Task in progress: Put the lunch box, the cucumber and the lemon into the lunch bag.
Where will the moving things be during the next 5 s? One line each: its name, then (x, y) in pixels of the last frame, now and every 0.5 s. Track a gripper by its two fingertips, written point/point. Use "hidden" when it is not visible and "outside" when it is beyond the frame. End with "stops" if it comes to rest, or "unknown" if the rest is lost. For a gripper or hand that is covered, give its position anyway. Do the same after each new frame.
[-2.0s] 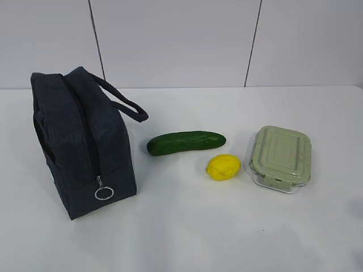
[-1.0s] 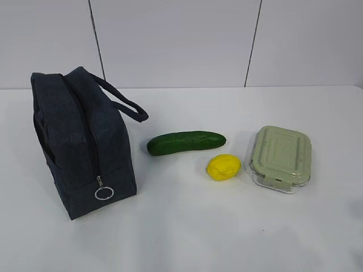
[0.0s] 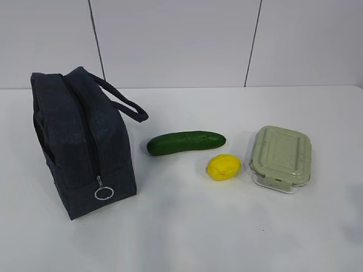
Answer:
robot's right gripper: outside outside outside outside outside (357, 103)/outside (327, 110)/outside (328, 109)/outside (329, 110)/(359, 124) (319, 116)/(342, 130) (306, 140)/(326, 154)

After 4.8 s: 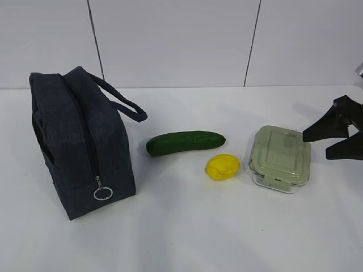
robot's right gripper: (307, 138)/(328, 152) (315, 143)/(335, 158) (318, 142)/(332, 159) (314, 150)/(328, 166) (314, 142)/(327, 159) (314, 147)/(330, 164) (315, 136)/(328, 154) (315, 139)/(328, 156) (315, 140)/(329, 156) (316, 143)/(330, 159) (305, 147)/(322, 162)

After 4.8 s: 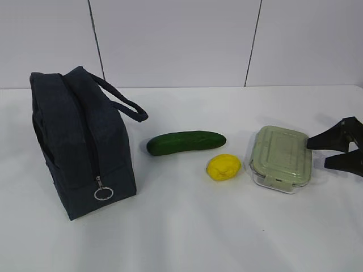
robot's right gripper: (311, 145)/(327, 161) (305, 144)/(322, 159) (297, 150)/(312, 168) (294, 151)/(308, 169) (292, 151)/(302, 166) stops

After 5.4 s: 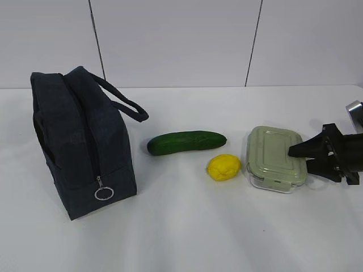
glass lunch box with green lid: (276, 159) (276, 160) (276, 160) (276, 161) (276, 161) (275, 160) (273, 157) (274, 146) (275, 138) (275, 135) (276, 133)
robot's left gripper: outside outside outside outside outside outside outside outside outside/(4, 69) outside/(10, 76) (15, 108)/(33, 82)
robot's right gripper: (293, 152)/(301, 165) (293, 152)/(301, 165) (292, 152)/(301, 164) (292, 151)/(300, 163) (292, 151)/(300, 162) (290, 150)/(298, 162) (289, 145)/(295, 156) (290, 138)/(296, 149) (292, 124)/(297, 135) (293, 120)/(298, 132) (293, 120)/(298, 132)

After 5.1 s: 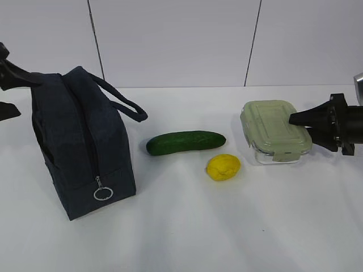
glass lunch box with green lid: (276, 132) (276, 133) (276, 124) (277, 113) (265, 104) (226, 81) (183, 62) (143, 55) (111, 57) (107, 78) (116, 94)
dark navy lunch bag: (85, 143) (85, 142) (81, 144) (76, 145) (74, 148) (71, 152) (70, 150) (75, 146) (80, 143) (81, 142) (82, 141)
robot's left gripper: (20, 106)/(38, 81) (47, 98)/(58, 82) (55, 94)/(55, 94) (59, 86)/(59, 86) (52, 92)/(53, 92) (51, 96)/(51, 96) (50, 95)/(50, 95) (48, 92)/(48, 91) (58, 87)/(58, 87) (59, 86)/(59, 86) (68, 82)/(68, 82)
robot's right gripper: (293, 120)/(298, 132) (293, 121)/(298, 133) (293, 119)/(298, 131) (298, 99)/(303, 112) (283, 91)/(288, 105) (247, 67)/(253, 83) (200, 40)/(209, 58) (162, 41)/(175, 59) (131, 30)/(147, 49) (123, 58)/(140, 72) (136, 70)/(154, 80)

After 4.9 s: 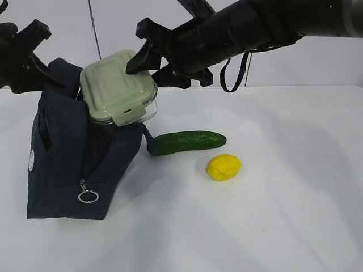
glass lunch box with green lid: (119, 90) (108, 107) (98, 125) (87, 125) (103, 133) hidden hidden hidden hidden hidden hidden
dark navy lunch bag: (82, 142) (83, 139) (84, 136) (76, 132) (99, 131) (98, 133) (89, 136) (84, 138) stops
robot's left gripper: (62, 84)/(62, 84) (84, 70)/(84, 70) (85, 70)/(85, 70) (85, 70)/(85, 70) (86, 70)/(86, 70) (72, 74)/(72, 74) (64, 84)/(64, 84) (64, 88)/(64, 88) stops
robot's right gripper: (134, 69)/(152, 79) (133, 76)/(151, 85) (94, 104)/(113, 112) (87, 100)/(106, 109) (82, 92)/(102, 102) (79, 94)/(99, 104) (111, 56)/(126, 69) (197, 106)/(209, 101) (218, 118)/(222, 106) (208, 133)/(208, 119) (205, 132)/(203, 117)

